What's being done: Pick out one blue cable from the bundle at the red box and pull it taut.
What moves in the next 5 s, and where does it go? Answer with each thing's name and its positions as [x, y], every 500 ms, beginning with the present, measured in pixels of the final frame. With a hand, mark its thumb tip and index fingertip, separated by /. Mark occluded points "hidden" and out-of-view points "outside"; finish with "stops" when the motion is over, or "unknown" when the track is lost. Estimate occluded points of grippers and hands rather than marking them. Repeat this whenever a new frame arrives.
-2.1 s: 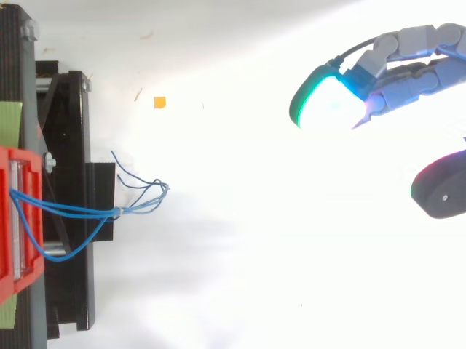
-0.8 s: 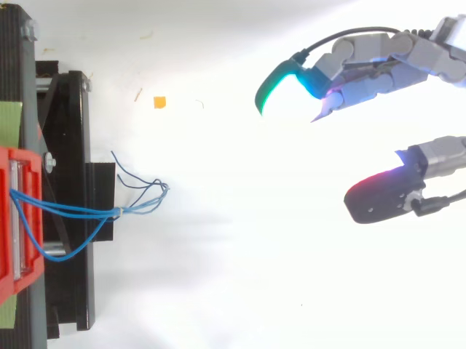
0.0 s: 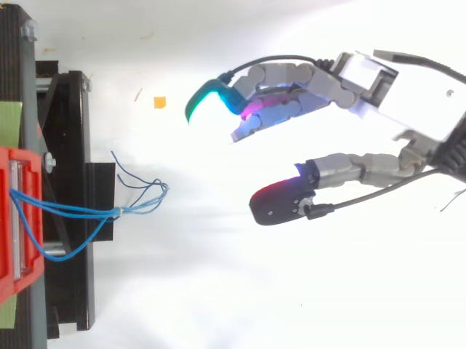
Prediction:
bundle of blue cables: [93, 213] [93, 213] [93, 213] [93, 214] [93, 216] [92, 219] [92, 221] [93, 224] [95, 228] [94, 236] [94, 237]
robot hand with glowing fingertips: [248, 195]/[199, 129] [226, 186]/[179, 125] [181, 188]/[143, 138] [163, 199]/[127, 151] [149, 224]/[115, 184] [135, 249]/[103, 216] [126, 265]/[96, 238] [120, 261]/[96, 244] [115, 261]/[96, 254] [117, 275]/[96, 264] [120, 280]/[101, 265]

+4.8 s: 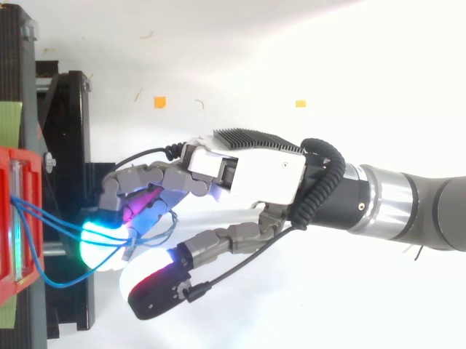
bundle of blue cables: [94, 240] [95, 233] [97, 235] [103, 237] [109, 232] [118, 220] [132, 212] [139, 208] [138, 204] [135, 203] [133, 205]
robot hand with glowing fingertips: [122, 289]/[99, 269] [119, 267]/[104, 259] [114, 264]/[100, 268] [118, 264]/[107, 272] [121, 257]/[113, 268] [132, 243]/[127, 254] [157, 236]/[154, 245] [169, 237]/[165, 243] [165, 243]/[158, 242] [158, 234]/[153, 241] [154, 220]/[151, 241]

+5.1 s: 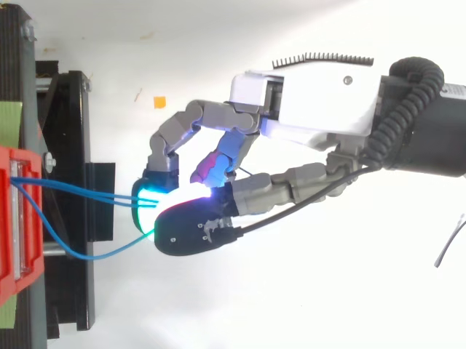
bundle of blue cables: [134, 206] [135, 206] [138, 214] [140, 220] [141, 220] [140, 220] [139, 219] [139, 219] stops
robot hand with glowing fingertips: [155, 221]/[151, 241] [159, 220]/[156, 239] [164, 238]/[155, 241] [174, 253]/[160, 245] [179, 259]/[162, 246] [173, 251]/[161, 246] [167, 242]/[160, 246] [170, 249]/[163, 247] [176, 257]/[166, 248] [182, 263]/[169, 249] [188, 263]/[170, 251]

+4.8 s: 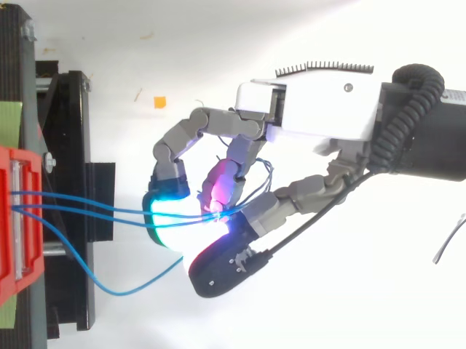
robot hand with glowing fingertips: [185, 265]/[171, 250] [193, 261]/[167, 252] [184, 255]/[164, 252] [175, 249]/[161, 252] [171, 246]/[162, 251] [174, 248]/[164, 251] [174, 249]/[166, 251] [180, 258]/[170, 252] [188, 268]/[172, 252] [189, 268]/[171, 252] [190, 267]/[168, 253]

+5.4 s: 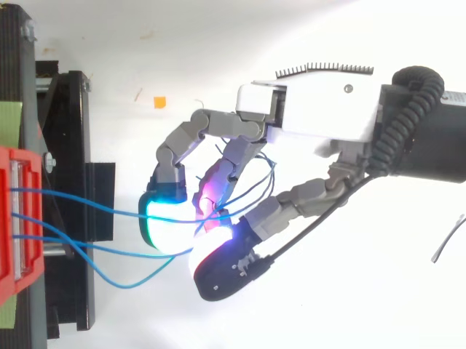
bundle of blue cables: [145, 228] [144, 229] [140, 229] [139, 231] [140, 232] [139, 233] [138, 233] [139, 233] [140, 232] [136, 227] [131, 222]
robot hand with glowing fingertips: [190, 266]/[166, 253] [174, 251]/[165, 251] [164, 231]/[165, 250] [160, 223]/[166, 248] [160, 222]/[167, 247] [164, 231]/[165, 248] [167, 237]/[165, 250] [169, 240]/[167, 249] stops

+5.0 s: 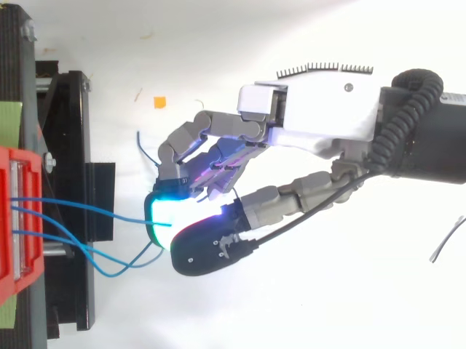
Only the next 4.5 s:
bundle of blue cables: [131, 222] [137, 226] [143, 228] [145, 228] [146, 229] [146, 235] [146, 237] stops
robot hand with glowing fingertips: [170, 241]/[167, 250] [191, 245]/[190, 254] [210, 245]/[209, 261] [212, 244]/[210, 262] [209, 247]/[206, 263] [198, 259]/[194, 269] [197, 264]/[193, 274] [197, 266]/[193, 276] stops

